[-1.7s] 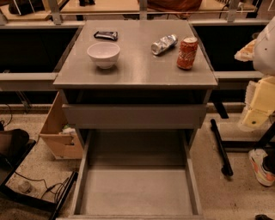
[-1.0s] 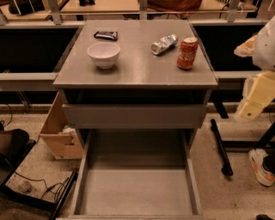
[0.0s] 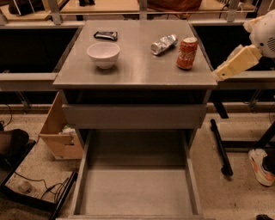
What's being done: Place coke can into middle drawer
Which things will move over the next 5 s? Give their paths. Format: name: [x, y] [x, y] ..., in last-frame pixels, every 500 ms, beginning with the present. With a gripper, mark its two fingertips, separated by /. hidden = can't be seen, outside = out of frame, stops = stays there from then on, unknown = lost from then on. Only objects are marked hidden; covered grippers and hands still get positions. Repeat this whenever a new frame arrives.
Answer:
robot gripper: [214, 76]/[244, 26] [201, 71]/[243, 21] [192, 65]/[239, 19] [186, 60]/[232, 18] [180, 55]/[226, 17] [173, 54]/[217, 22] [172, 51]/[214, 24] [172, 49]/[213, 26] [171, 49]/[210, 34] [174, 48]/[197, 39] [178, 46]/[186, 40]

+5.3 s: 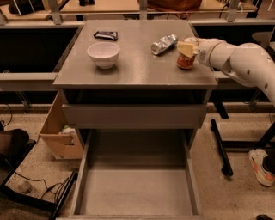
red coke can: [187, 53] [186, 41] [184, 31] [189, 51] [194, 70] [194, 86] [184, 92] [165, 118] [150, 137] [144, 144] [140, 146]
robot gripper: [178, 46]/[186, 40] [174, 35]/[182, 27] [171, 26]/[178, 15] [176, 47]/[185, 33] [181, 67]/[192, 52] [182, 83]/[193, 67] [172, 91]/[183, 75] [154, 117]/[164, 101] [140, 137]/[149, 122] [133, 144]/[142, 128] [130, 146]/[138, 131]

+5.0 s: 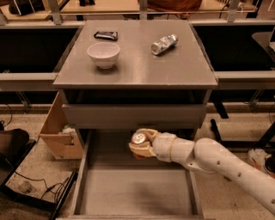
red coke can: [140, 146] [129, 152] [122, 160] [116, 168] [112, 173] [111, 175] [110, 177] [110, 177] [111, 179] [112, 181] [112, 182]
robot gripper: [130, 146]/[138, 131] [120, 155]/[126, 139] [113, 163]/[118, 148] [108, 171]/[112, 155] [104, 177]/[108, 160] [104, 179]/[107, 162] [103, 180]/[105, 165] [103, 182]/[106, 163] [105, 187]/[108, 158] [106, 192]/[111, 154] [111, 190]/[113, 145]

